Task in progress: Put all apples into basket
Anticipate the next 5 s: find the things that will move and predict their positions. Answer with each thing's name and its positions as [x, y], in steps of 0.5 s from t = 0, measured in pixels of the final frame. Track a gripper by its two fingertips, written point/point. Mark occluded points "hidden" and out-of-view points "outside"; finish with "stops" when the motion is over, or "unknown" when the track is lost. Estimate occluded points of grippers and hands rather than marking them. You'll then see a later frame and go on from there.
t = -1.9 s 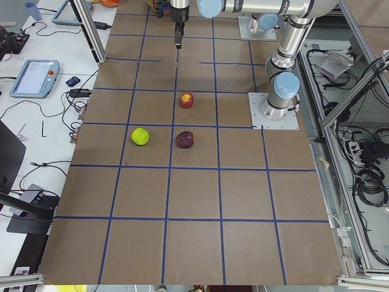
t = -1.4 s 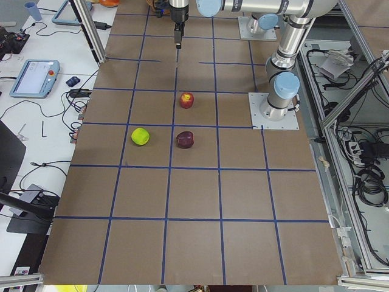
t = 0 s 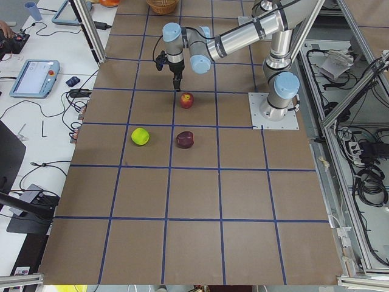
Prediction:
red-yellow apple: [187, 100] [186, 99] [181, 92] [179, 80] [185, 56] [188, 57] stops
robot's left gripper: [179, 91]/[181, 79] [183, 103]/[185, 91] [189, 107]/[190, 96] [180, 84]/[181, 75] [188, 61]/[187, 53] [193, 61]/[192, 53] [183, 60]/[184, 50] [173, 89]/[177, 80] [173, 129]/[179, 117] [177, 146]/[182, 132] [176, 146]/[181, 131]
robot's right gripper: outside outside outside outside outside outside outside [185, 11]/[188, 2] [183, 43]/[186, 35] [188, 59]/[191, 50] [190, 65]/[193, 56]

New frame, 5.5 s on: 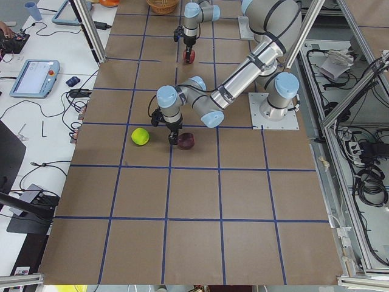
red-yellow apple: [189, 56] [177, 27] [166, 0] hidden hidden hidden hidden hidden hidden hidden hidden
dark red apple: [185, 141] [187, 139] [187, 135] [181, 100] [176, 69] [179, 61] [183, 52] stops
robot's left gripper: [176, 144]/[180, 129] [183, 145]/[186, 130] [186, 145]/[189, 132] [180, 120]/[184, 107] [174, 72]/[176, 62] [183, 56]/[183, 47] [184, 57]/[184, 46] [171, 64]/[171, 52] [154, 97]/[158, 84] [139, 119]/[148, 108] [135, 127]/[147, 116]
robot's right gripper: [188, 63]/[190, 56] [177, 35]/[178, 28] [166, 2]/outside outside outside outside outside outside outside [171, 19]/[174, 12] [179, 42]/[181, 34]

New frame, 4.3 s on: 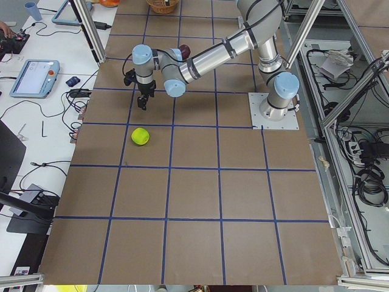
green apple: [140, 136] [140, 136] [140, 136] [141, 136] [142, 135] [143, 134] [144, 132] [153, 109] [167, 78] [177, 59] [182, 54]
robot's left gripper: [145, 110]/[152, 98] [136, 124]/[147, 113] [136, 133]/[148, 121] [133, 139]/[144, 127] [134, 140]/[145, 128] [136, 140]/[147, 128] [137, 140]/[147, 128] [145, 126]/[154, 115] [161, 87]/[167, 76] [175, 59]/[176, 50] [183, 54]/[183, 45]
robot's right gripper: [169, 6]/outside [175, 32]/[177, 25] [182, 48]/[184, 40] [184, 53]/[184, 45] [188, 56]/[182, 49] [191, 59]/[185, 52] [189, 57]/[183, 50] [175, 27]/[174, 21] [174, 1]/outside outside outside

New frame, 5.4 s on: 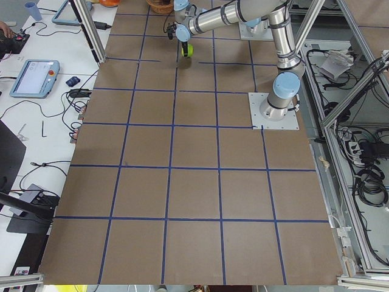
robot's left gripper: [186, 56]/[184, 47] [179, 57]/[178, 47] [171, 65]/[172, 53] [174, 64]/[177, 52] [176, 54]/[180, 42] [179, 51]/[183, 39] [188, 42]/[191, 31] [196, 40]/[198, 27] [197, 47]/[195, 34] [196, 36]/[196, 24] [180, 41]/[182, 29]
robot's right gripper: outside [172, 6]/[172, 0] [178, 22]/[180, 15] [179, 31]/[182, 24] [183, 47]/[186, 40] [184, 55]/[185, 47] [186, 58]/[186, 49] [185, 57]/[184, 49] [173, 32]/[175, 24] [167, 6]/outside outside

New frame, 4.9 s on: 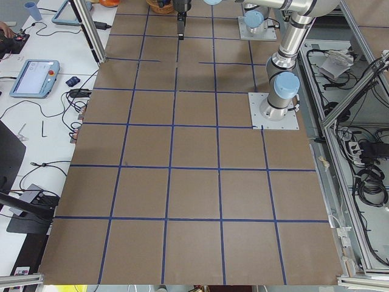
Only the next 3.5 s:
robot's left gripper: [181, 40]/[183, 28] [171, 52]/[174, 39] [172, 62]/[175, 51] [174, 57]/[177, 45] [172, 46]/[175, 34] [168, 44]/[171, 32] [167, 43]/[170, 31] [166, 50]/[169, 37]

